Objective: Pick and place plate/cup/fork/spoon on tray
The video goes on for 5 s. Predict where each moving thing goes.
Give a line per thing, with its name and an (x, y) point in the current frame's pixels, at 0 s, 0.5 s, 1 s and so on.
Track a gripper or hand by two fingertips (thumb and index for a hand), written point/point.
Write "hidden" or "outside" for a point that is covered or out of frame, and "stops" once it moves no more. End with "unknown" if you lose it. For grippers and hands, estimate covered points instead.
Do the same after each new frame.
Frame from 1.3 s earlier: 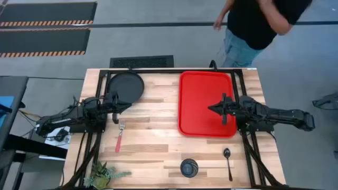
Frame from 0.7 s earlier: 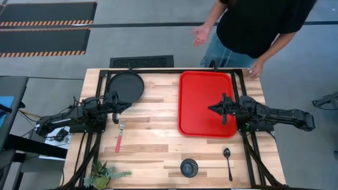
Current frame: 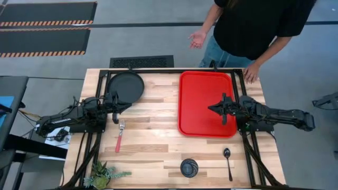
red plastic tray: (207, 104) (207, 104) (207, 104) (207, 104) (207, 104) (207, 104) (207, 104) (206, 106) (205, 108) (200, 107) (192, 105)
hand on the left: (188, 37)/(190, 47) (205, 31)/(207, 41) (222, 25)/(223, 35) (236, 20)/(237, 30) (242, 21)/(240, 28) (235, 31)/(229, 37) (213, 37)/(213, 43) (205, 34)/(208, 40) (202, 28)/(207, 34) (193, 25)/(197, 34) (184, 26)/(185, 36)
hand on the right: (244, 73)/(245, 81) (240, 63)/(238, 70) (236, 53)/(231, 59) (232, 45)/(226, 50) (231, 44)/(224, 48) (247, 33)/(229, 37) (256, 8)/(243, 8) (253, 13)/(242, 15) (247, 28)/(237, 33) (241, 37)/(234, 45) (237, 43)/(231, 53)
robot's left gripper: (132, 105)/(132, 105) (129, 99)/(129, 99) (139, 98)/(139, 98) (162, 99)/(162, 99) (175, 104)/(175, 104) (179, 103)/(181, 104) (176, 101)/(180, 103) (178, 102)/(182, 103) (179, 103)/(182, 104) (177, 98)/(177, 98) (171, 88)/(171, 89)

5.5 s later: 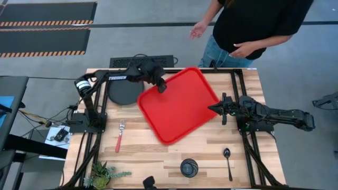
red plastic tray: (179, 105) (179, 111) (178, 115) (176, 116) (176, 117) (175, 120) (176, 123) stops
hand on the left: (191, 30)/(190, 39) (219, 32)/(214, 39) (234, 33)/(230, 39) (209, 28)/(208, 34) (188, 29)/(189, 38) (191, 38)/(193, 48) (186, 40)/(187, 47) (186, 40)/(186, 46) (189, 39)/(188, 44) (193, 30)/(191, 36) (196, 22)/(197, 27)
hand on the right: (234, 45)/(229, 54) (238, 39)/(224, 44) (243, 32)/(224, 36) (249, 35)/(236, 37) (248, 46)/(242, 49) (250, 56)/(244, 62) (249, 57)/(243, 63) (241, 54)/(236, 60) (237, 53)/(232, 59) (228, 49)/(222, 54) (209, 45)/(206, 49)
robot's left gripper: (166, 82)/(166, 83) (170, 86)/(171, 87) (174, 88)/(174, 89) (173, 90)/(173, 91) (173, 90)/(173, 91) (172, 94)/(172, 96) (172, 96)/(172, 97) (172, 97)/(172, 98) (170, 94)/(171, 95) stops

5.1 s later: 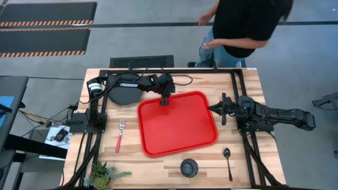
hand on the left: (196, 21)/(199, 25) (194, 4)/(195, 10) outside outside outside outside outside outside outside outside outside
hand on the right: (205, 44)/(203, 47) (187, 17)/(186, 23) (176, 2)/(176, 8) (153, 2)/(152, 6) (130, 1)/(128, 5) outside (117, 15)/(120, 21) (110, 17)/(113, 23) (95, 23)/(99, 28) (77, 30)/(82, 33) (63, 39)/(71, 40)
robot's left gripper: (171, 92)/(171, 94) (163, 102)/(163, 102) (150, 115)/(150, 115) (147, 111)/(147, 111) (148, 104)/(148, 104) (151, 97)/(151, 97) (154, 96)/(154, 96) (157, 102)/(157, 102) (148, 116)/(148, 116) (141, 121)/(141, 121) (142, 119)/(142, 119)
robot's right gripper: (208, 109)/(208, 108) (208, 108)/(208, 107) (208, 108)/(208, 107) (208, 105)/(208, 104) (208, 104)/(208, 103) (209, 104)/(209, 104) (210, 108)/(210, 108) (212, 111)/(215, 110) (210, 113)/(212, 112) stops

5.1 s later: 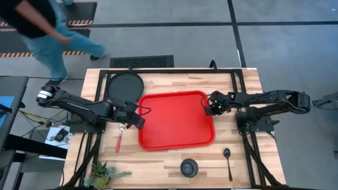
robot's left gripper: (141, 118)/(141, 118) (139, 115)/(139, 115) (139, 114)/(139, 114) (139, 114)/(139, 114) (139, 114)/(139, 114) (139, 114)/(139, 114) (139, 114)/(139, 114) (139, 114)/(139, 114) (141, 114)/(141, 114) (141, 122)/(141, 122) (131, 123)/(131, 123)
robot's right gripper: (208, 114)/(210, 113) (210, 115)/(212, 115) (213, 114)/(215, 114) (212, 112)/(213, 112) (211, 114)/(213, 114) (210, 113)/(212, 113) (209, 113)/(211, 113) (209, 113)/(211, 113) (207, 111)/(212, 110) (202, 114)/(202, 114) (201, 115)/(201, 115)

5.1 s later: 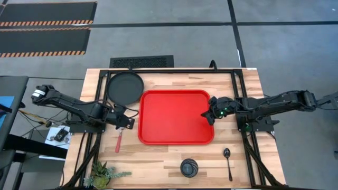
black spoon: (228, 163) (228, 163) (228, 163) (228, 163) (228, 163) (228, 163) (226, 165) hidden (210, 144) (178, 109) (156, 95)
robot's left gripper: (130, 122)/(130, 122) (128, 124)/(128, 125) (130, 129)/(131, 129) (139, 128)/(139, 128) (142, 125)/(142, 125) (142, 125)/(142, 125) (142, 124)/(142, 124) (142, 123)/(142, 123) (140, 113)/(140, 113) (145, 98)/(146, 99) (149, 94)/(151, 98)
robot's right gripper: (201, 115)/(201, 115) (201, 116)/(201, 116) (201, 118)/(201, 118) (215, 139)/(215, 139) (229, 157)/(231, 156) (227, 162)/(231, 161) (223, 167)/(228, 166) (223, 162)/(223, 162) (210, 149)/(211, 148) (177, 111)/(177, 111) (156, 97)/(156, 97)

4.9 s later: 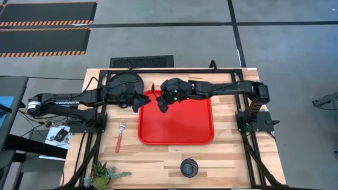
black spoon: (156, 94) (156, 95) (156, 96) (157, 96) (157, 97) (155, 98) (152, 100) (149, 108) (146, 114) stops
robot's left gripper: (149, 97)/(151, 100) (149, 88)/(151, 90) (149, 85)/(152, 87) (149, 86)/(153, 89) (152, 85)/(156, 87) (153, 83)/(153, 83) (150, 83)/(150, 83) (153, 96)/(153, 96) (153, 105)/(153, 105) stops
robot's right gripper: (157, 99)/(157, 99) (156, 99)/(156, 99) (157, 100)/(157, 100) (157, 100)/(157, 100) (157, 100)/(157, 100) (157, 100)/(158, 99) (163, 95)/(166, 90) (179, 96)/(179, 95) (179, 102)/(180, 102) stops

